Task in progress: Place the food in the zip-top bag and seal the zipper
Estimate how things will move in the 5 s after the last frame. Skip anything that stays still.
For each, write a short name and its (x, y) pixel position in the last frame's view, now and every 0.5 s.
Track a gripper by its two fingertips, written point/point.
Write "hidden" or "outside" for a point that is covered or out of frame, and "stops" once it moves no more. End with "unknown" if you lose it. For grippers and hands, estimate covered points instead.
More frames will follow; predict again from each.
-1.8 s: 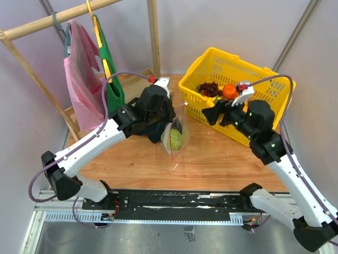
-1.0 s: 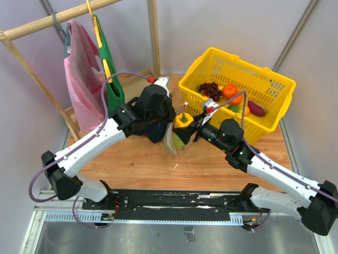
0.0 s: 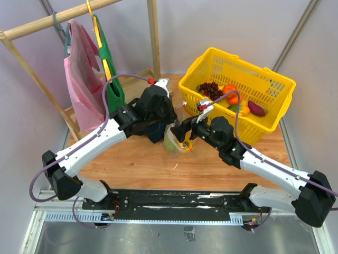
green and orange mango: (239, 110) hidden (239, 110) (239, 110) (239, 110) (239, 110) (239, 110) (239, 110) (240, 109) (243, 107) (248, 102)
robot's right gripper: (171, 127)/(186, 119) (182, 125)/(198, 116) (206, 112)/(226, 106) (233, 101)/(254, 101) (238, 102)/(255, 104) (232, 99)/(247, 100) (229, 110)/(243, 111) (230, 116)/(242, 117) (232, 118)/(241, 119) (237, 110)/(248, 111) (242, 105)/(254, 107)

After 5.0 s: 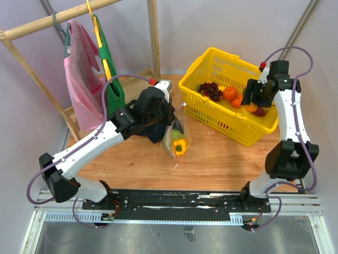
green and orange mango: (249, 102) (241, 98) (206, 117) (187, 132) (185, 135) (184, 130) (183, 130) (182, 130) (180, 131) (179, 129) (178, 128)
robot's right gripper: (242, 104)/(254, 106) (234, 103)/(247, 105) (201, 124)/(212, 123) (181, 141)/(193, 139) (181, 141)/(193, 140) (178, 133)/(190, 133) (173, 132)/(187, 132) (173, 129)/(190, 128) (184, 133)/(199, 131) (186, 142)/(195, 142) (189, 141)/(189, 141)

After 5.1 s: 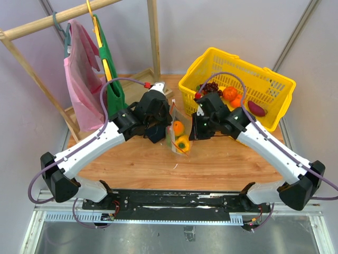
clear zip-top bag: (179, 131) (183, 133) (187, 136) (187, 135) (187, 134) stops
green cabbage: (175, 138) (178, 139) stops
robot's left gripper: (172, 119)/(172, 119) (173, 127)/(173, 127) (173, 130)/(173, 130) (172, 125)/(172, 125) (170, 123)/(170, 123) (171, 123)/(171, 123) (173, 120)/(173, 120) stops
robot's right gripper: (190, 139)/(190, 139) (197, 135)/(197, 135) (203, 130)/(203, 130) (202, 128)/(202, 128) (202, 128)/(203, 128) (204, 124)/(213, 120) (229, 99)/(249, 98) (231, 103)/(248, 105) (222, 112)/(237, 115) (219, 119)/(232, 122) (220, 120)/(231, 122)

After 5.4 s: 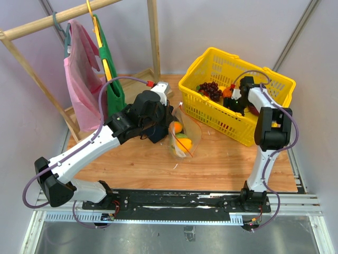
yellow bell pepper: (183, 146) (184, 146) (184, 146) (184, 146) (184, 146) (185, 146) (185, 146) (185, 146) (185, 146) (185, 146) (192, 146)
red apple: hidden hidden (240, 101) (225, 100) (193, 113) (190, 120) (187, 127) (185, 131) (184, 131) (185, 130) (191, 131)
robot's right gripper: (221, 121)/(230, 123) (228, 111)/(237, 113) (237, 96)/(248, 98) (220, 95)/(231, 95) (188, 113)/(198, 111) (183, 124)/(193, 123) (181, 117)/(191, 117) (177, 117)/(192, 116) (185, 118)/(200, 115) (194, 134)/(204, 133) (199, 135)/(200, 135)

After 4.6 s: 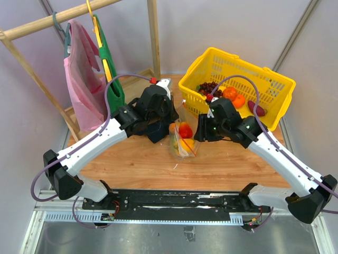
yellow bell pepper: (185, 146) (194, 146) stops
green cabbage: (180, 141) (188, 140) stops
green and orange mango: (176, 129) (184, 132) (181, 130) stops
red apple: (185, 130) (193, 131) stops
robot's right gripper: (195, 137)/(203, 137) (200, 132)/(200, 132) (205, 132)/(207, 131) (211, 110)/(226, 107) (236, 98)/(257, 98) (247, 99)/(266, 96) (246, 110)/(263, 105) (247, 113)/(262, 109) (246, 115)/(256, 113) (252, 101)/(265, 96) (250, 109)/(262, 101)

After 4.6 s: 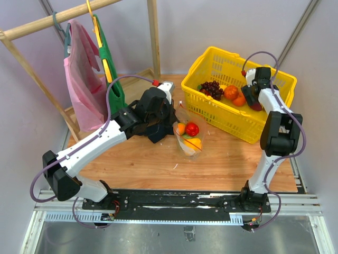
purple sweet potato: (255, 104) (254, 106) (253, 107) (252, 108) hidden hidden hidden (198, 105) (190, 117) (188, 123) (185, 129)
robot's right gripper: (252, 103)/(264, 97) (250, 108)/(261, 101) (247, 106)/(253, 101) (245, 111)/(252, 107) (251, 100)/(259, 98) (246, 90)/(256, 89) (221, 90)/(232, 88) (192, 111)/(200, 108) (183, 124)/(190, 121) (178, 128)/(191, 122) (186, 121)/(201, 111)

